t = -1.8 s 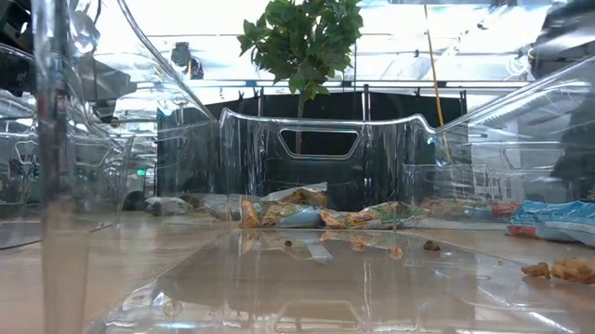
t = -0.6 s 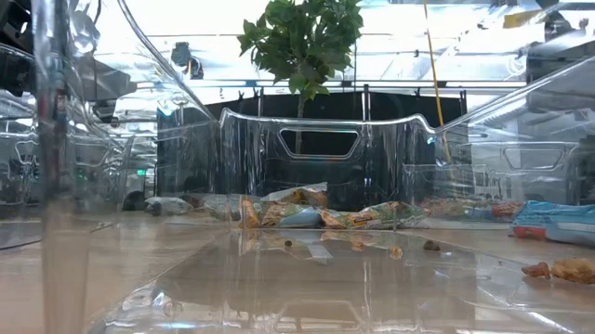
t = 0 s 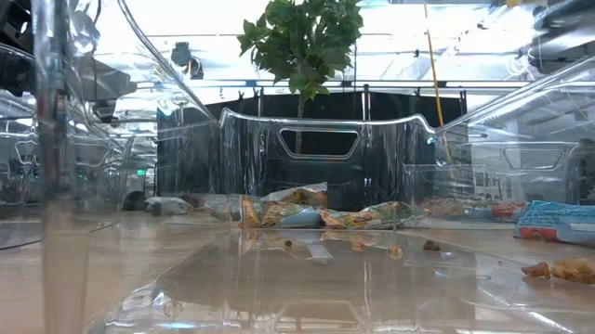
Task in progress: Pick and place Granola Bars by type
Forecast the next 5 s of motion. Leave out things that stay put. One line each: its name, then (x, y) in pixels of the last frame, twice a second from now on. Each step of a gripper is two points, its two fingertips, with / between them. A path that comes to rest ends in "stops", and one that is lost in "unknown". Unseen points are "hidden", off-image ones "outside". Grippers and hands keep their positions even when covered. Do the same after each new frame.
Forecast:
blue wrapped snack bar: (571, 224) (571, 224) (571, 224) (571, 224) (571, 224) (569, 223) (552, 202) (524, 145) (504, 83) (485, 39) (482, 32)
right gripper: outside outside (561, 201)/(593, 201) (559, 207)/(593, 209) (557, 212)/(592, 217) (554, 212)/(585, 218) (541, 181)/(567, 189) (511, 118)/(540, 125) (479, 52)/(509, 60) (465, 10)/(493, 19) (475, 18)/(497, 26)

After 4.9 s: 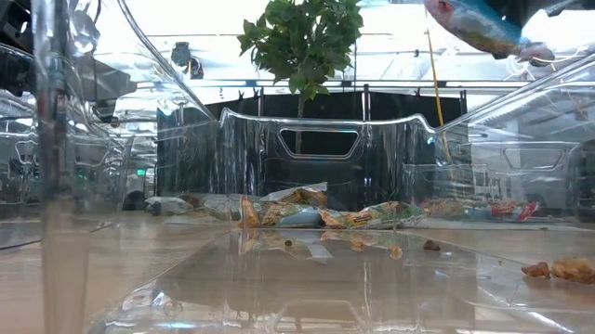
blue wrapped snack bar: (485, 28) (470, 51) (455, 73) (461, 104) (481, 139) (487, 173) (480, 191) (480, 195) (480, 200) stops
right gripper: (479, 14)/(502, 22) (461, 34)/(479, 41) (442, 55)/(456, 59) (446, 86)/(458, 90) (465, 124)/(479, 128) (471, 159)/(487, 163) (464, 174)/(484, 179) (445, 154)/(470, 160) (432, 82)/(452, 72) (429, 71)/(444, 52) (420, 113)/(439, 105)

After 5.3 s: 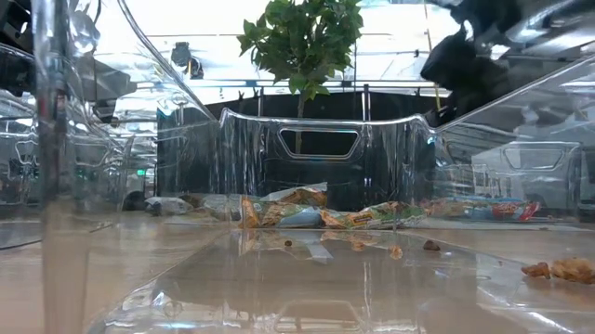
Chewy granola bar: (374, 216) (374, 216) (367, 217) (363, 215) (357, 166) (373, 78) hidden hidden hidden hidden hidden
right gripper: (413, 135)/(437, 139) (392, 186)/(418, 200) (391, 210)/(414, 221) (390, 213)/(407, 224) (376, 155)/(391, 165) (380, 71)/(391, 81) outside outside outside outside outside

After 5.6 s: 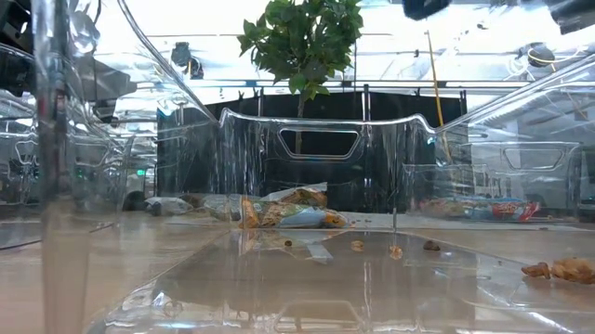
Chewy granola bar: hidden (320, 2) (321, 70) (321, 138) (328, 113) (279, 157) (231, 225) (223, 236) stops
right gripper: outside outside outside (325, 96)/(340, 104) (323, 41)/(345, 47) (331, 17)/(354, 10) (367, 10)/(384, 6) (435, 23)/(447, 5) (455, 19)/(464, 3) (455, 21)/(463, 6) (453, 27)/(463, 10)
left gripper: (137, 86)/(130, 76) (137, 86)/(130, 76) (137, 86)/(131, 75) (137, 85)/(131, 75) (138, 84)/(131, 74) (138, 83)/(131, 73) (139, 67)/(132, 56) (144, 63)/(136, 50) (172, 86)/(160, 73) (201, 111)/(184, 103) (230, 137)/(207, 135)

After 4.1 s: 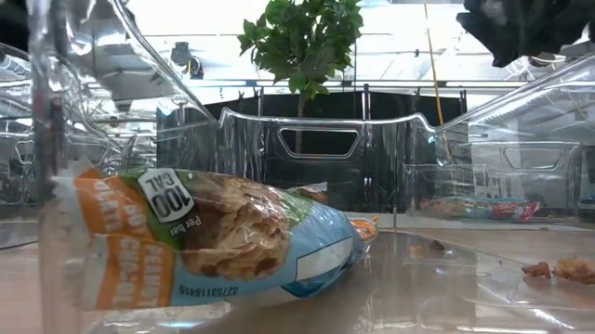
Chewy granola bar: (293, 198) (293, 198) (293, 198) (293, 198) (297, 197) (301, 197) (310, 194) (319, 121) (278, 27) hidden hidden
right gripper: (456, 17)/(464, 2) (454, 22)/(463, 7) (453, 28)/(463, 11) (452, 33)/(462, 16) (452, 34)/(463, 16) (452, 35)/(463, 18) (451, 38)/(463, 22) (450, 42)/(463, 25) stops
left gripper: (178, 91)/(165, 78) (207, 116)/(188, 109) (236, 142)/(211, 141) (264, 167)/(234, 173) (274, 189)/(251, 193) (281, 202)/(266, 206) (287, 195)/(274, 199) (290, 128)/(278, 133) (263, 36)/(251, 40) outside outside

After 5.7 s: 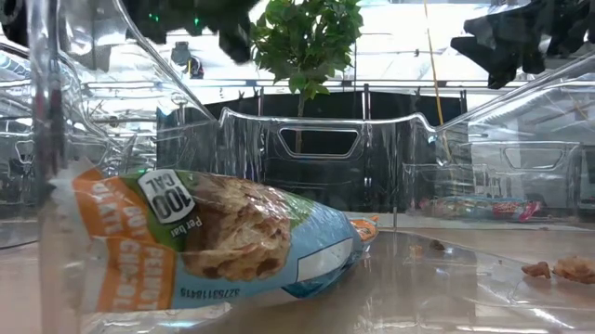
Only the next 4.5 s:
Chewy granola bar: (223, 237) (223, 237) (223, 237) (223, 237) (269, 219) (277, 220) (238, 249) (195, 252) stops
Chewy granola bar: hidden (338, 32) (281, 58) (279, 74) (331, 147) (336, 165) (322, 181) (270, 202) stops
clear plastic bin: (335, 204) (335, 204) (335, 204) (335, 204) (355, 195) (358, 194) (349, 202) (338, 206) stops
left gripper: (262, 2)/(247, 4) (327, 39)/(318, 50) (279, 72)/(261, 83) (273, 91)/(251, 102) (307, 139)/(294, 151) (314, 149)/(302, 162) (330, 138)/(309, 143) (334, 86)/(292, 93) (275, 36)/(249, 37) (260, 113)/(234, 109)

